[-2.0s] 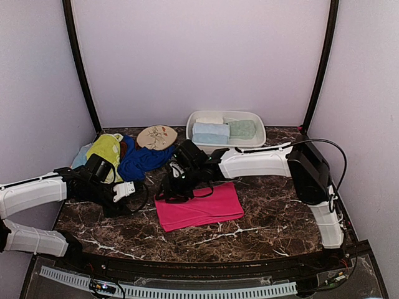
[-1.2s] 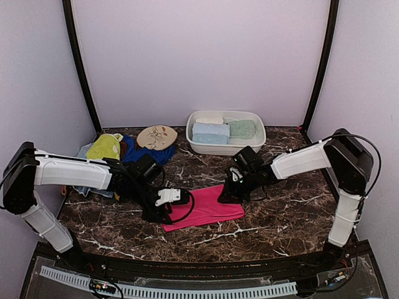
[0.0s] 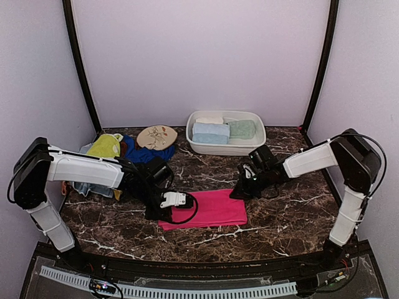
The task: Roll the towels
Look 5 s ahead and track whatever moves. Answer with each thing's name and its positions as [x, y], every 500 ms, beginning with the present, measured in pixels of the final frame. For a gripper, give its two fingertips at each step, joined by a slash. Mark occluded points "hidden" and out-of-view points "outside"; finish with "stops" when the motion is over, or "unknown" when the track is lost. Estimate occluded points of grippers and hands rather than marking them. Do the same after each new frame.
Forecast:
pink towel: [203, 208] [208, 209] [203, 207] [202, 209] [203, 206] [204, 201] [204, 198] [204, 195] stops
left gripper: [165, 221]/[171, 219] [167, 209]/[172, 204] [165, 193]/[170, 188] [147, 193]/[154, 189] [144, 201]/[152, 197] [144, 210]/[152, 206] [159, 218]/[165, 215] [173, 225]/[180, 222] [177, 224]/[184, 221] [181, 223]/[188, 220] [175, 225]/[182, 223]
right gripper: [229, 196]/[235, 199] [235, 213]/[240, 217] [224, 220]/[230, 224] [189, 196]/[194, 198] [187, 189]/[192, 191] [192, 186]/[197, 189] [202, 175]/[208, 181] [212, 163]/[219, 173] [225, 172]/[234, 186] [238, 181]/[250, 200] [225, 214]/[228, 232]

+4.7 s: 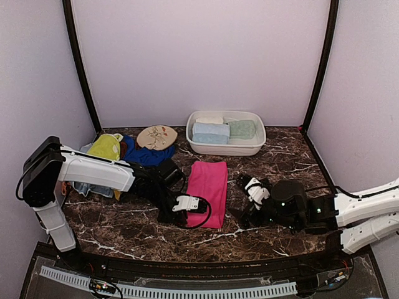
left gripper: [179, 225]/[186, 222] [171, 226]/[178, 223] [163, 219]/[171, 217] [167, 225]/[174, 223] [172, 232]/[178, 229] [180, 224]/[188, 223] [186, 214]/[194, 212] [191, 210]/[198, 208] [193, 210]/[199, 208] [190, 209]/[196, 207] [183, 207]/[189, 205]
right gripper: [229, 209]/[242, 228] [222, 217]/[215, 236] [211, 216]/[208, 231] [210, 220]/[212, 228] [209, 222]/[215, 226] [207, 222]/[213, 225] [211, 221]/[216, 224] [214, 219]/[217, 227] [211, 216]/[209, 230] [208, 214]/[205, 226] [208, 213]/[208, 221]

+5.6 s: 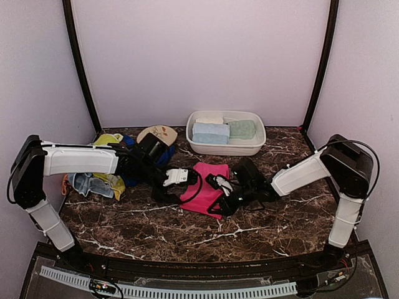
pink towel: [206, 190] [206, 191] [207, 194] [209, 196] [204, 199] [201, 201] [201, 200] [199, 199] [199, 197] stops
left gripper: [175, 204]/[181, 202] [180, 217]/[187, 215] [181, 222]/[188, 219] [185, 219]/[193, 216] [185, 221]/[190, 219] [186, 222]/[190, 220] [185, 222]/[189, 220] [179, 221]/[183, 219] [164, 215]/[171, 214] [172, 220]/[179, 217] [178, 222]/[185, 219]
right gripper: [208, 211]/[213, 214] [207, 213]/[212, 214] [208, 214]/[213, 217] [208, 216]/[213, 219] [213, 216]/[214, 226] [208, 219]/[207, 237] [202, 219]/[198, 237] [197, 216]/[198, 224] [204, 213]/[210, 216] [204, 210]/[209, 213] [205, 209]/[209, 211]

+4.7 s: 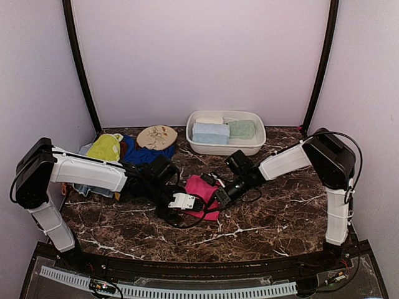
pink towel: [201, 197] [202, 197] [202, 197] [203, 197] [200, 202] [195, 209] [195, 209] [194, 209] [193, 208] [191, 205] [190, 202]
left gripper: [176, 222]/[183, 219] [179, 223]/[187, 219] [183, 223]/[190, 218] [186, 218]/[193, 214] [185, 218]/[191, 215] [183, 221]/[188, 219] [185, 220]/[189, 218] [186, 219]/[189, 218] [183, 219]/[187, 217] [172, 216]/[177, 214] [157, 209]/[164, 208]
right gripper: [204, 209]/[209, 212] [205, 208]/[209, 211] [205, 207]/[210, 210] [208, 203]/[213, 206] [223, 186]/[229, 192] [241, 179]/[252, 193] [226, 212]/[222, 236] [205, 215]/[202, 237] [191, 216]/[191, 232] [189, 214]/[191, 221] [191, 208]/[197, 211]

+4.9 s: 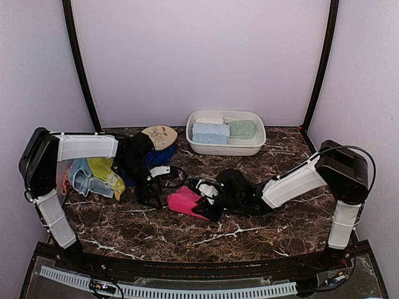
left gripper: [156, 209]/[163, 208] [162, 210]/[169, 209] [176, 210]/[183, 207] [182, 205]/[188, 203] [178, 213]/[182, 211] [179, 213]/[183, 211] [179, 213]/[184, 211] [176, 210]/[180, 208] [159, 200]/[164, 199] [149, 196]/[155, 195] [147, 197]/[154, 195]
right gripper: [192, 210]/[198, 213] [191, 204]/[196, 207] [195, 201]/[200, 204] [207, 202]/[215, 208] [222, 200]/[235, 219] [229, 194]/[221, 227] [205, 201]/[199, 227] [187, 206]/[183, 224] [187, 203]/[187, 214] [190, 201]/[193, 206] [195, 199]/[200, 202]

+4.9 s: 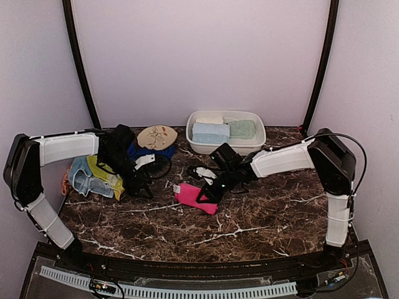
pink towel: [196, 198] [189, 193] [221, 115] [240, 109] [244, 120] [243, 132] [244, 135] stops
left gripper: [147, 199]/[153, 197] [153, 187]/[160, 184] [148, 187]/[155, 184] [147, 188]/[153, 184] [147, 187]/[153, 183] [148, 185]/[154, 182] [147, 182]/[154, 178] [143, 178]/[150, 173] [139, 173]/[146, 168] [124, 167]/[132, 159] [109, 175]/[118, 166]
right gripper: [196, 199]/[201, 203] [188, 194]/[193, 197] [223, 117]/[228, 121] [240, 119]/[243, 124] [245, 127]/[248, 133] [241, 138]/[244, 142] [241, 136]/[245, 142] [245, 128]/[250, 136] [250, 119]/[256, 129] [261, 111]/[266, 128] [276, 117]/[279, 136]

